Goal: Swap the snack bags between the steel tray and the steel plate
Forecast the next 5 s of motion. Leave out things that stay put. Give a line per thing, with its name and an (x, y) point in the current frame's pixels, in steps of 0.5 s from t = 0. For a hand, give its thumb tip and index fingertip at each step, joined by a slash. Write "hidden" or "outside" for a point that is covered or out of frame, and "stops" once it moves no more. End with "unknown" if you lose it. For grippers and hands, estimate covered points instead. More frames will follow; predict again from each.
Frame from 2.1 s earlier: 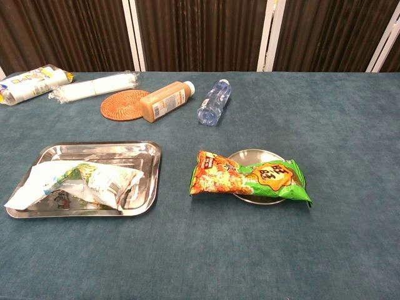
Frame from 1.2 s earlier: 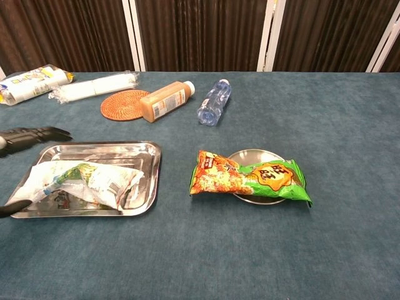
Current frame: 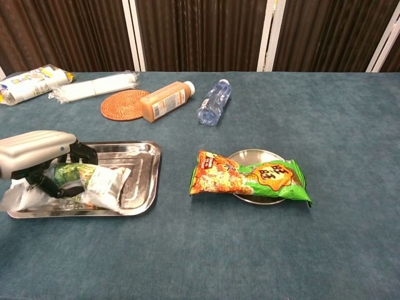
white snack bag: (68, 187) (86, 127) (139, 103) (173, 123) (179, 131) stops
green and orange snack bag: (249, 178) (249, 178) (249, 178) (249, 178) (249, 178) (249, 178) (249, 178) (248, 178) (247, 178) (240, 178) (214, 190)
left robot hand: (83, 189)/(95, 164) (102, 132)/(109, 105) (151, 106)/(157, 82) (183, 119)/(190, 101) (173, 129)/(191, 94) (112, 138)/(141, 89) outside outside outside outside outside
right robot hand: outside outside outside outside outside outside (338, 189)/(313, 122) (274, 193)/(259, 149) (264, 196)/(256, 163) (254, 197)/(253, 172) (231, 210)/(226, 176)

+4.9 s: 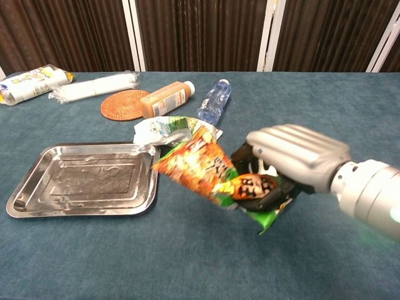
white snack bag: (179, 133) (179, 133) (179, 133) (179, 133) (179, 133) (179, 129) (206, 106) (255, 149) (245, 172) stops
green and orange snack bag: (222, 180) (183, 230) (187, 235) stops
right robot hand: (238, 202)/(239, 173) (202, 238)/(176, 185) (231, 206)/(205, 128) (186, 142)/(182, 84) (176, 151)/(176, 115) (171, 137)/(178, 111) (199, 115)/(204, 82) (250, 159)/(242, 126) (258, 178)/(230, 117) (303, 171)/(278, 106) (399, 159)/(396, 94)

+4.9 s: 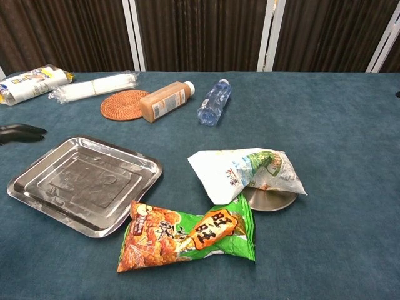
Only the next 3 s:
green and orange snack bag: (187, 235) (187, 235) (187, 235) (180, 228) (146, 194) (111, 169) (91, 162)
left robot hand: (0, 203)/(44, 137) (92, 286)/(152, 206) (149, 280)/(196, 211) (152, 257)/(177, 217) (128, 217)/(141, 190) (102, 182)/(108, 165) (83, 166)/(91, 152)

